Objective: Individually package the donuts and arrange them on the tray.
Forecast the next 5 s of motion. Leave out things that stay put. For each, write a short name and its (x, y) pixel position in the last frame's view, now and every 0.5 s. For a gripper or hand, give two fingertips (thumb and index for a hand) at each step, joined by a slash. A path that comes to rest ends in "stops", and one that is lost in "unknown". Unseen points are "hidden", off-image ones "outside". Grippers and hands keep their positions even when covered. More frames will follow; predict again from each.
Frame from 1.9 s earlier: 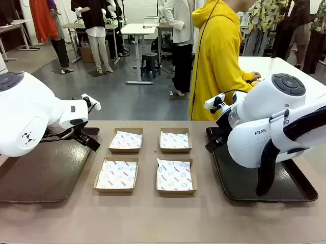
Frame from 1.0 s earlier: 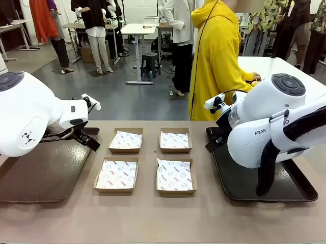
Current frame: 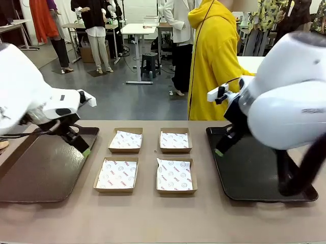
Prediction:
small black serving tray: hidden (258, 86) (253, 83) (247, 86) (221, 88) (196, 90) (178, 92) (160, 95) (153, 97) (152, 99) (149, 101)
yellow frosted donut: hidden (250, 79) (243, 75) (239, 78) (219, 80) (199, 82) (186, 84) (173, 87) (167, 89) (166, 90) (162, 92)
dark donut with purple and white sprinkles: hidden hidden hidden (233, 83) (207, 83) (180, 83) (166, 84) (152, 84) (144, 86) (141, 87) (137, 90)
chocolate donut with golden sprinkles: hidden hidden hidden (253, 88) (221, 89) (189, 91) (169, 92) (149, 93) (140, 95) (139, 99) (135, 102)
red frosted donut: hidden (265, 80) (261, 78) (256, 81) (232, 84) (208, 88) (189, 91) (171, 95) (164, 97) (166, 100) (163, 102)
hand on the left: outside outside (257, 88)/(254, 95) (240, 93)/(236, 97) (205, 91)/(201, 95) (169, 89)/(165, 93) (152, 89)/(147, 92) (134, 89)/(130, 91) (124, 91)/(119, 93) (119, 94)/(113, 96) (115, 97)/(109, 99)
hand on the right: outside (251, 74)/(254, 75) (244, 70)/(249, 70) (250, 75)/(254, 75) (235, 80)/(239, 80) (219, 85)/(224, 85) (205, 90)/(210, 91) (191, 95)/(196, 97) (187, 98)/(192, 100) (189, 99)/(195, 101) (185, 100)/(191, 102)
robot's left gripper: (87, 154)/(71, 142) (73, 152)/(59, 139) (81, 149)/(70, 144) (64, 118)/(68, 136) (39, 119)/(42, 143) (27, 130)/(27, 151) stops
robot's right gripper: (238, 139)/(220, 154) (257, 139)/(239, 155) (250, 140)/(233, 148) (278, 139)/(275, 120) (302, 159)/(303, 135) (316, 163)/(317, 140) (317, 166)/(317, 142) stops

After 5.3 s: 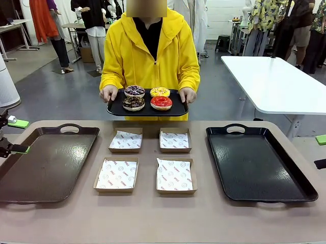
small black serving tray: (148, 102) (153, 100) (159, 98) (164, 96) stops
yellow frosted donut: (160, 93) (166, 90) (171, 88) stops
dark donut with purple and white sprinkles: (134, 91) (141, 89) (147, 87) stops
chocolate donut with golden sprinkles: (133, 104) (140, 101) (146, 98) (151, 96) stops
red frosted donut: (161, 103) (167, 101) (172, 99) (176, 96) stops
hand on the left: (113, 99)/(107, 101) (120, 96)/(114, 98) (126, 94)/(121, 95) (131, 92)/(126, 94) stops
hand on the right: (183, 101)/(189, 103) (189, 99)/(194, 101) (194, 97)/(199, 100) (196, 95)/(202, 98) (196, 95)/(201, 97) (196, 94)/(200, 96) (195, 93)/(200, 95) (195, 93)/(199, 95) outside outside outside
robot's right gripper: (317, 166)/(317, 142) (317, 166)/(317, 142) (311, 156)/(308, 134) (261, 94)/(243, 73) (231, 113)/(207, 102) (226, 121)/(202, 113) (225, 122)/(201, 114) (225, 122)/(201, 114) (208, 121)/(185, 118) (199, 128)/(179, 129) (200, 134)/(180, 133)

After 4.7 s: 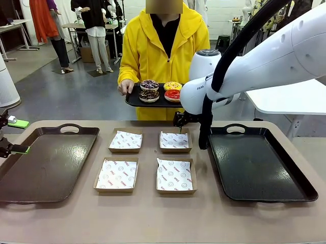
yellow frosted donut: (173, 87) (172, 87) (172, 86) (172, 86) (172, 86) (172, 86) (171, 85) (171, 84) (170, 84) (167, 80) (163, 76)
paper-lined cardboard box: (175, 140) (175, 140) (175, 140) (175, 140) (176, 140) (175, 139) (172, 124) (171, 104) (170, 101) stops
hand on the left: (130, 93)/(125, 95) (129, 93)/(124, 95) (129, 92)/(124, 94) (129, 92)/(124, 94) (129, 92)/(124, 94) (129, 92)/(124, 94) (128, 90)/(123, 93) (148, 71)/(146, 77) (166, 85)/(174, 84) (162, 83)/(173, 80) (157, 80)/(172, 76)
robot's right gripper: (200, 132)/(180, 132) (200, 136)/(180, 136) (198, 140)/(181, 140) (195, 142)/(184, 142) (191, 143)/(189, 142) (189, 139)/(189, 139) (188, 125)/(188, 125) (189, 104)/(188, 104) (188, 101)/(188, 101) stops

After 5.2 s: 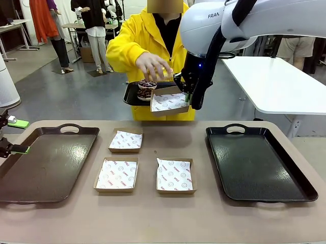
small black serving tray: (160, 94) (162, 95) (159, 94) (152, 95) (150, 95) (151, 95) (156, 94) (161, 93) stops
yellow frosted donut: (161, 74) (169, 101) (168, 102) (168, 102) (168, 102) (193, 102) (218, 111) (236, 122) (234, 129) stops
dark donut with purple and white sprinkles: (147, 84) (149, 85) (145, 85) (139, 86) (137, 87) (138, 86) (143, 85) (148, 84) (149, 83) stops
chocolate donut with golden sprinkles: (147, 95) (148, 95) (146, 95) (139, 96) (136, 96) (138, 95) (143, 94) (147, 93) (148, 92) stops
red frosted donut: hidden hidden (170, 94) (165, 94) (162, 95) (164, 94) (169, 94) (173, 93) (174, 92) stops
paper-lined cardboard box: (170, 101) (170, 102) (170, 103) (170, 103) (170, 103) (197, 102) (222, 111) (241, 121) (239, 128) stops
hand on the left: (156, 79)/(171, 74) (167, 108)/(178, 102) (141, 80)/(147, 76) (117, 90)/(114, 95) (115, 93)/(111, 96) (116, 92)/(112, 95) (121, 91)/(117, 94) (126, 90)/(123, 93) (128, 89)/(124, 92) stops
hand on the right: outside outside outside outside outside (185, 93)/(191, 95) (189, 93)/(194, 95) (194, 92)/(198, 95) stops
robot's left gripper: (27, 128)/(28, 150) (27, 128)/(28, 150) (27, 128)/(28, 150) (27, 128)/(28, 150) (27, 128)/(28, 150) (36, 120)/(33, 140) (74, 108)/(59, 120) (102, 117)/(82, 122) (111, 119)/(90, 118) stops
robot's right gripper: (187, 101)/(187, 101) (187, 101)/(187, 101) (187, 101)/(187, 101) (187, 101)/(187, 101) (187, 101)/(187, 101) (207, 101)/(206, 101) (258, 106)/(258, 106) (258, 121)/(258, 121) (256, 126)/(256, 126) stops

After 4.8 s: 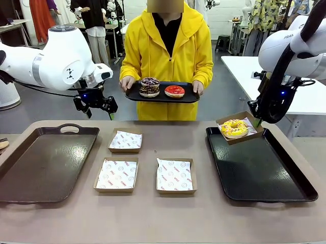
yellow frosted donut: (234, 129) (233, 130) (230, 135) (229, 139) (226, 139) (224, 138) (223, 138) (222, 139) stops
paper-lined cardboard box: (239, 128) (238, 129) (235, 134) (233, 139) (230, 138) (228, 137) (227, 137) (227, 138) (228, 140) stops
robot's left gripper: (112, 119)/(91, 117) (112, 119)/(92, 117) (115, 125)/(94, 126) (117, 128)/(97, 128) (117, 129)/(96, 130) (118, 130)/(98, 132) (121, 135)/(101, 136) (122, 137)/(102, 138) (114, 141)/(110, 141) (115, 141)/(110, 141) (112, 140)/(112, 140)
robot's right gripper: (256, 126)/(256, 126) (255, 127)/(255, 127) (251, 133)/(251, 133) (250, 138)/(249, 138) (247, 139)/(246, 139) (244, 138)/(244, 138) (243, 138)/(242, 138) (242, 138)/(242, 138) (252, 138)/(233, 135) stops

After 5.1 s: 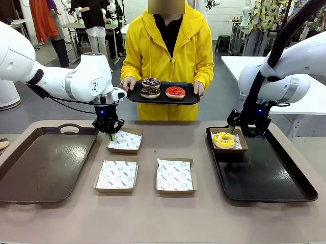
small black serving tray: (164, 93) (164, 92) (164, 93) (165, 93) (165, 94) (165, 94) (164, 94) (164, 94) (160, 95) (156, 98) (156, 98)
dark donut with purple and white sprinkles: (151, 83) (151, 83) (152, 83) (153, 83) (151, 78) (145, 80) (138, 91) (131, 101) (128, 105) stops
chocolate donut with golden sprinkles: (150, 93) (150, 92) (151, 92) (152, 94) (152, 94) (151, 94) (151, 94) (150, 94) (148, 95) (144, 99) (144, 99)
red frosted donut: (175, 93) (175, 92) (176, 93) (177, 94) (177, 94) (176, 95) (176, 95) (175, 95) (173, 95) (168, 99) (168, 99)
paper-lined cardboard box: (125, 141) (126, 124) (126, 110) (126, 105) stops
hand on the left: (131, 89)/(126, 91) (131, 89)/(126, 91) (134, 84)/(127, 90) (147, 85)/(149, 87) (153, 82)/(162, 80) (148, 77)/(155, 76) (142, 75)/(145, 77) (137, 73)/(135, 78) (124, 87)/(121, 92) (122, 90)/(118, 95) (122, 90)/(118, 95)
hand on the right: (196, 93)/(201, 95) (196, 92)/(201, 95) (196, 93)/(201, 95) (196, 94)/(202, 96) (196, 94)/(202, 96) (196, 95)/(201, 97) (195, 95)/(201, 97) (195, 95)/(200, 97) (192, 96)/(197, 97) (187, 98)/(193, 99) (187, 98)/(193, 99)
robot's left gripper: (112, 140)/(112, 140) (112, 125)/(112, 125) (111, 104)/(111, 104) stops
robot's right gripper: (252, 137)/(231, 133) (251, 126)/(235, 115) (310, 125)/(302, 104) outside outside stops

